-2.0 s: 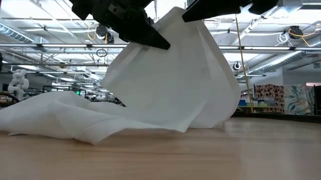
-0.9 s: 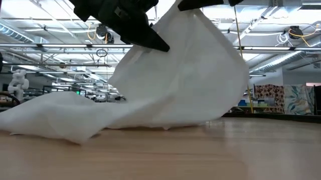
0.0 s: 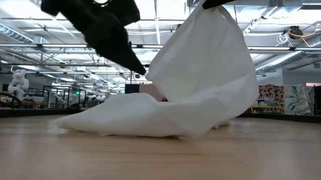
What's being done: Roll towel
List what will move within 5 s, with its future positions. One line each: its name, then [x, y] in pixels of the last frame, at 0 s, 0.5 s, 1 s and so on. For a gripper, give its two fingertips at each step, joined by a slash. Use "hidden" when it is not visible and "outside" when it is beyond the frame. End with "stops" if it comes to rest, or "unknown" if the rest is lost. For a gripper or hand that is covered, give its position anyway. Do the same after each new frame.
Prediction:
white cloth towel: [180, 89] [179, 90] [179, 90] [179, 90] [179, 90] [179, 89] [173, 88] [173, 90] stops
robot's left gripper: [144, 72]/[143, 71] [175, 77]/[178, 78] [163, 45]/[170, 53] [157, 32]/[161, 34] [154, 62]/[160, 68] [157, 54]/[157, 54] [145, 39]/[145, 39] [136, 62]/[133, 65] [133, 59]/[132, 65] [141, 66]/[142, 73] [138, 54]/[138, 54]
robot's right gripper: [204, 7]/[204, 7] [201, 5]/[201, 5] [200, 5]/[200, 5] [200, 5]/[200, 5] [200, 5]/[200, 5] [202, 10]/[202, 10] [200, 10]/[200, 10] [199, 10]/[199, 10] [196, 16]/[196, 16] [196, 17]/[196, 17] [199, 24]/[199, 24]

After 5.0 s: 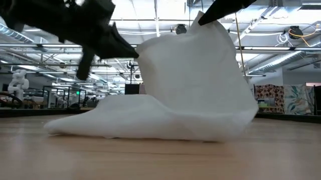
white cloth towel: [172, 92] [167, 94] [167, 95] [168, 96] [168, 96] [168, 96] [168, 96] [168, 96] [168, 96] [167, 96] [165, 95]
robot's left gripper: [138, 54]/[138, 54] [127, 60]/[121, 62] [122, 74]/[118, 76] [136, 65]/[133, 67] [140, 42]/[140, 42] [131, 66]/[131, 60] [138, 61]/[138, 46] [133, 74]/[133, 61] [133, 83]/[134, 73] [137, 80]/[137, 77] [140, 60]/[140, 60]
robot's right gripper: [199, 24]/[199, 24] [198, 26]/[198, 26] [197, 27]/[197, 27] [197, 27]/[197, 27] [196, 27]/[196, 27] [195, 27]/[195, 27] [195, 27]/[195, 27] [194, 26]/[194, 26] [191, 29]/[191, 29] [189, 26]/[189, 26] [189, 26]/[189, 26]

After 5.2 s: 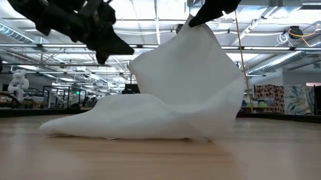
white cloth towel: [165, 94] [171, 96] [176, 98] [176, 98] [176, 98] [172, 97] [160, 95] [162, 96] [164, 98] [162, 92] [164, 69]
robot's left gripper: [132, 53]/[132, 53] [122, 76]/[124, 69] [125, 82]/[126, 71] [137, 93]/[140, 80] [141, 91]/[143, 75] [145, 80]/[145, 80] [128, 55]/[128, 55] [111, 87]/[113, 87] [134, 80]/[135, 84] [138, 72]/[139, 72] outside
robot's right gripper: [190, 25]/[190, 25] [190, 27]/[190, 27] [201, 25]/[201, 25] [199, 24]/[199, 24] [198, 25]/[198, 25] [196, 26]/[196, 26] [195, 30]/[195, 30] [194, 31]/[194, 31] [195, 32]/[195, 32] [196, 33]/[196, 33] outside

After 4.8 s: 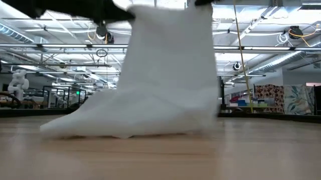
white cloth towel: [157, 82] [176, 50] [159, 30] [144, 28] [161, 50] [157, 40] [141, 39] [163, 76] [169, 93] [165, 105] [162, 111]
robot's left gripper: [134, 17]/[135, 17] outside outside outside outside outside outside outside [133, 48]/[133, 48] [135, 75]/[135, 75] [138, 82]/[139, 82]
robot's right gripper: [195, 3]/[195, 3] outside outside outside outside outside outside outside [182, 35]/[182, 35] [180, 73]/[180, 73] [182, 86]/[182, 86]

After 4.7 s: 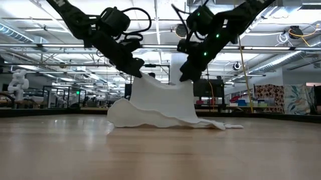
white cloth towel: [163, 110] [162, 112] [161, 115] [160, 117] [159, 117] [159, 117] [161, 117] [163, 118] [160, 119] [154, 120] [154, 120]
robot's left gripper: [139, 76]/[139, 76] [139, 80]/[141, 81] [142, 89]/[146, 89] [129, 111]/[124, 110] [137, 91]/[134, 87] [144, 86]/[141, 83] [143, 93]/[139, 91] [131, 126]/[125, 128] [126, 127]/[116, 126] [122, 112]/[110, 106] [136, 98]/[128, 91]
robot's right gripper: [180, 80]/[180, 80] [182, 85]/[184, 83] [193, 80]/[197, 80] [196, 91]/[200, 91] [194, 89]/[200, 92] [185, 107]/[193, 111] [187, 111]/[188, 112] [183, 107]/[183, 107] [178, 100]/[178, 100] [179, 103]/[182, 103] [185, 104]/[190, 106]

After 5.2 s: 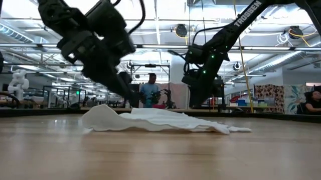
white cloth towel: [154, 120] [140, 119] [125, 118] [125, 121] [125, 121] [125, 120] [123, 116] [124, 106] [129, 104] [133, 107] [138, 111]
robot's left gripper: [132, 102]/[123, 95] [106, 128]/[95, 129] [103, 101]/[97, 99] [109, 58]/[87, 45] [130, 104]/[112, 109] [133, 125]/[124, 133] [144, 97]/[144, 97] [170, 56]/[170, 56] [176, 68]/[176, 68] [188, 56]/[189, 56] [196, 64]/[196, 64]
robot's right gripper: [189, 107]/[193, 109] [201, 122]/[205, 121] [191, 108]/[197, 110] [194, 98]/[196, 99] [192, 111]/[192, 111] [190, 108]/[191, 108] [179, 106]/[180, 107] [174, 136]/[175, 136] [173, 134]/[173, 134] [202, 115]/[202, 115] [205, 133]/[205, 133]

